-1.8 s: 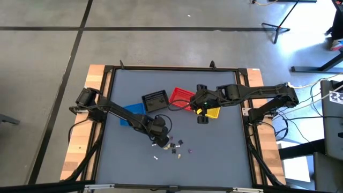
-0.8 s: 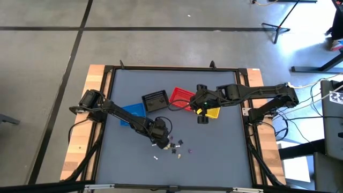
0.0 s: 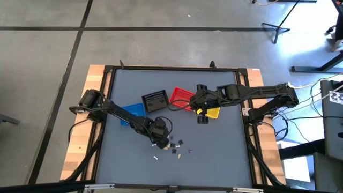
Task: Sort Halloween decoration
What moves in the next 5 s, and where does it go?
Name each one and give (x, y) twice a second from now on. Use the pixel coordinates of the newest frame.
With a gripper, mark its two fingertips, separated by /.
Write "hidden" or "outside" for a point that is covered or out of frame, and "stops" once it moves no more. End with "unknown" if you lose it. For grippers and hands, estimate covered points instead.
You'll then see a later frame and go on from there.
robot's left gripper: (159, 135)/(160, 137) (158, 132)/(159, 133) (149, 121)/(149, 122) (137, 111)/(137, 113) (136, 110)/(136, 111) (135, 109)/(136, 112) (136, 108)/(136, 112) (141, 105)/(141, 109) (142, 110)/(143, 113) (146, 109)/(147, 113) (146, 109)/(147, 113)
robot's right gripper: (191, 108)/(191, 104) (191, 108)/(191, 104) (191, 108)/(191, 104) (191, 108)/(191, 104) (191, 108)/(191, 104) (191, 108)/(191, 104) (191, 108)/(191, 104) (190, 114)/(191, 110) (182, 123)/(182, 119) (175, 135)/(173, 131) (172, 140)/(170, 137)

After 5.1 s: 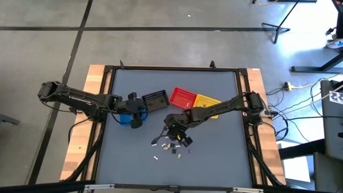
robot's right gripper: (172, 140)/(170, 137) (172, 141)/(170, 138) (173, 140)/(170, 137) (172, 140)/(170, 137) (172, 140)/(170, 137) (171, 139)/(171, 139) (171, 139)/(171, 139) (171, 139)/(171, 139) (170, 138)/(170, 137) (179, 133)/(179, 133) (187, 120)/(187, 120)

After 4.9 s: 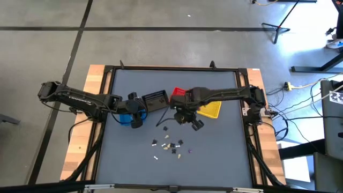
robot's left gripper: (147, 109)/(147, 113) (147, 109)/(147, 112) (147, 109)/(147, 112) (147, 109)/(147, 112) (148, 109)/(148, 112) (148, 115)/(149, 118) (147, 122)/(148, 125) (154, 133)/(154, 137) (157, 139)/(157, 143) stops
robot's right gripper: (185, 122)/(185, 122) (199, 115)/(199, 115) (201, 107)/(200, 107) (201, 105)/(201, 105) (198, 106)/(197, 102) (197, 106)/(196, 102) (194, 106)/(193, 102) (192, 105)/(192, 101) stops

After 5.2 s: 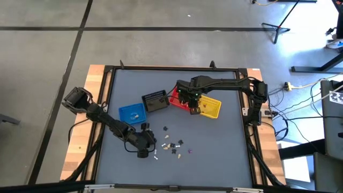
black toy spider: (154, 142) (155, 142) (156, 142) (156, 142) (156, 142) (157, 142) (158, 142) (161, 139) (163, 136) hidden hidden
robot's left gripper: (155, 140)/(155, 144) (155, 141)/(155, 144) (156, 141)/(155, 144) (157, 143)/(157, 144) (158, 143)/(157, 144) (158, 143)/(158, 143) (159, 144)/(159, 144) (162, 144)/(162, 144) (166, 133)/(166, 133) (163, 107)/(163, 107) (156, 101)/(156, 101)
robot's right gripper: (190, 106)/(189, 102) (190, 106)/(189, 102) (190, 106)/(189, 102) (190, 106)/(189, 102) (190, 106)/(189, 102) (190, 106)/(189, 102) (190, 106)/(189, 102) (190, 106)/(190, 102) (192, 105)/(191, 101) (194, 100)/(193, 96) (192, 100)/(191, 96)

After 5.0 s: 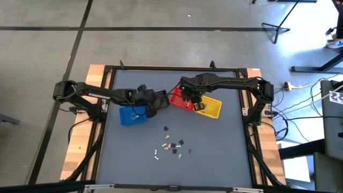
robot's left gripper: (156, 101)/(156, 101) (155, 101)/(156, 101) (155, 100)/(156, 103) (158, 97)/(160, 100) (161, 103)/(162, 106) (160, 114)/(160, 118) (162, 123)/(162, 127) (166, 128)/(167, 133) (167, 132)/(167, 137) stops

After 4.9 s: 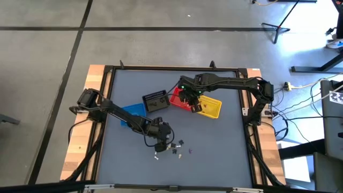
small tan skull: (168, 137) (168, 137) (168, 137) (168, 137) (168, 137) (167, 136) (161, 129) (156, 123) hidden hidden hidden
robot's left gripper: (168, 134)/(169, 139) (168, 133)/(169, 138) (169, 136)/(170, 140) (169, 136)/(169, 139) (168, 137)/(168, 138) (168, 137)/(168, 138) (162, 129)/(162, 131) (150, 116)/(150, 117) (138, 110)/(138, 112) (135, 111)/(135, 113) (136, 111)/(137, 114)

